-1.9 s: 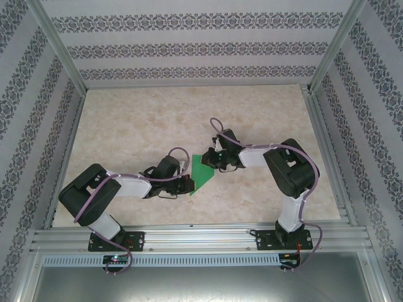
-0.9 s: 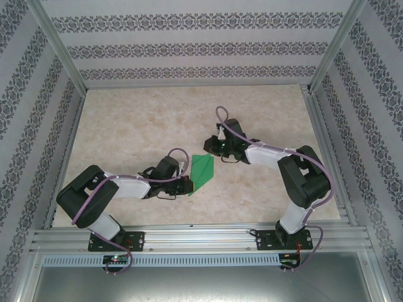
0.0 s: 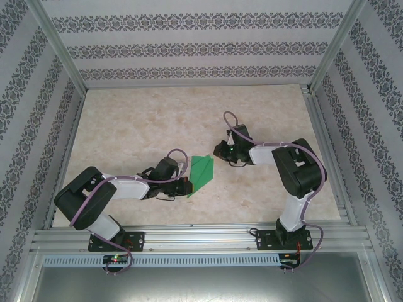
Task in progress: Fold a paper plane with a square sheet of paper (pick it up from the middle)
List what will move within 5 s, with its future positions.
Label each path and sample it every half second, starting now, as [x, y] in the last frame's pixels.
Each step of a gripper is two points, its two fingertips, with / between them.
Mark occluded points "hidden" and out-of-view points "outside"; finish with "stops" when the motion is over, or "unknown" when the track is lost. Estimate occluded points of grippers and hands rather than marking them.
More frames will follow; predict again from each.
robot's left gripper: [192, 191]/[192, 191] [192, 191]/[192, 191] [186, 195]/[187, 195] [197, 177]/[199, 176] [195, 186]/[197, 185] [190, 193]/[192, 192] [180, 204]/[181, 204] [174, 184]/[177, 183] [177, 179]/[180, 177] [188, 171]/[190, 170] [199, 167]/[200, 166]
robot's right gripper: [214, 153]/[215, 153] [198, 157]/[199, 158] [201, 166]/[201, 166] [201, 166]/[201, 166] [201, 166]/[201, 166] [201, 166]/[201, 166] [201, 165]/[201, 165] [199, 166]/[200, 166] [199, 166]/[200, 166] [200, 165]/[200, 166] [205, 165]/[205, 165]

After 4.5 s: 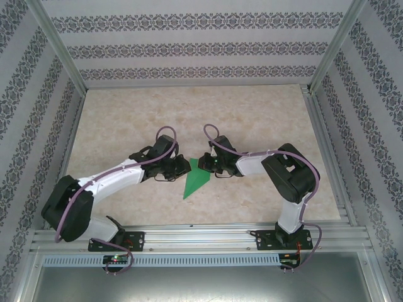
green folded paper: [196, 176] [198, 176] [200, 176] [202, 176] [202, 176] [202, 176] [202, 176] [203, 174] stops
robot's left gripper: [188, 171]/[190, 170] [199, 167]/[200, 166] [202, 169]/[203, 168] [201, 177]/[202, 177] [194, 189]/[195, 188] [183, 201]/[184, 201] [194, 189]/[196, 188] [179, 204]/[180, 204] [175, 182]/[179, 180] [189, 169]/[194, 166] [193, 169]/[199, 167]
robot's right gripper: [200, 165]/[200, 165] [205, 165]/[205, 165] [207, 165]/[207, 165] [207, 165]/[207, 165] [207, 165]/[207, 165] [207, 165]/[207, 165] [207, 165]/[207, 165] [206, 164]/[207, 164] [200, 157]/[206, 156] [222, 167]/[231, 170] [215, 169]/[221, 173]

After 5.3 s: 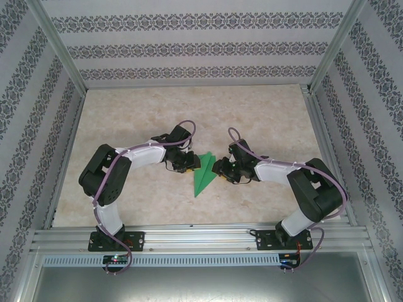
green folded paper: [204, 172] [204, 172] [204, 171] [203, 170] [203, 170] [202, 170] [206, 159] [215, 156] [207, 165] [196, 168] [196, 168]
robot's left gripper: [194, 170]/[199, 168] [193, 171]/[199, 169] [194, 172]/[198, 170] [194, 172]/[198, 171] [193, 173]/[196, 172] [192, 174]/[195, 173] [185, 169]/[188, 168] [150, 164]/[157, 161] [131, 171]/[140, 164] [146, 174]/[156, 167] [168, 171]/[178, 165]
robot's right gripper: [213, 171]/[219, 175] [213, 171]/[218, 175] [212, 170]/[217, 174] [207, 164]/[212, 168] [204, 162]/[210, 167] [202, 166]/[206, 169] [205, 163]/[206, 163] [224, 147]/[226, 146] [194, 167]/[202, 162] [204, 153]/[218, 153] [202, 162]/[203, 162]

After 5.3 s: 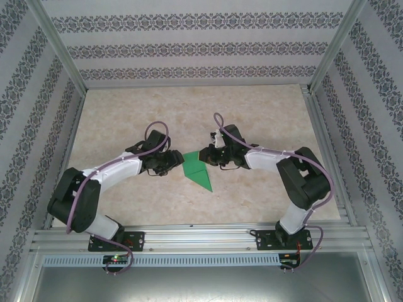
robot's left gripper: [171, 168]/[182, 162] [174, 167]/[184, 160] [180, 166]/[189, 159] [183, 165]/[192, 158] [182, 163]/[192, 156] [178, 163]/[188, 156] [176, 162]/[187, 155] [177, 161]/[187, 155] [179, 165]/[189, 158] [183, 164]/[192, 157] [185, 163]/[193, 157]
robot's right gripper: [198, 158]/[200, 159] [202, 163]/[203, 164] [202, 164]/[203, 165] [203, 163]/[204, 164] [203, 164]/[204, 165] [205, 161]/[207, 163] [202, 161]/[204, 161] [205, 171]/[207, 171] stops

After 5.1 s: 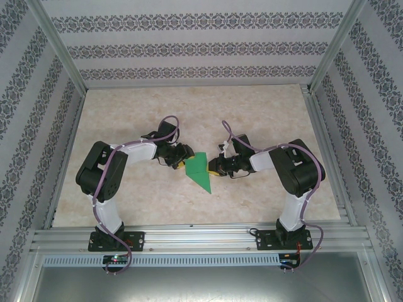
robot's left gripper: [185, 164]/[193, 157] [186, 161]/[193, 156] [189, 162]/[194, 158] [190, 160]/[193, 158] [189, 159]/[189, 159] [184, 163]/[184, 163] stops
robot's right gripper: [207, 170]/[208, 171] [207, 170]/[208, 171] [208, 170]/[208, 171] [207, 170]/[209, 171] [217, 160]/[221, 162] [222, 161]/[229, 163] [214, 171]/[223, 168] [205, 182]/[212, 174] [195, 185]/[201, 177] [196, 181]/[198, 177] [197, 177]/[197, 177]

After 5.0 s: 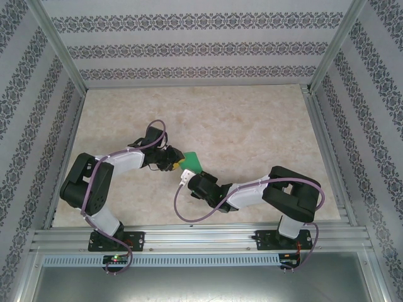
green folded paper: [195, 168] [193, 167] [194, 168] [195, 168] [195, 168] [193, 169] [189, 170] stops
robot's left gripper: [180, 164]/[184, 160] [177, 164]/[185, 156] [174, 165]/[184, 155] [182, 159]/[184, 157] [182, 160]/[182, 160] [179, 161]/[183, 157] [164, 162]/[174, 153] [160, 166]/[169, 159] [170, 166]/[180, 156] [175, 165]/[177, 163] [177, 162]/[178, 162]

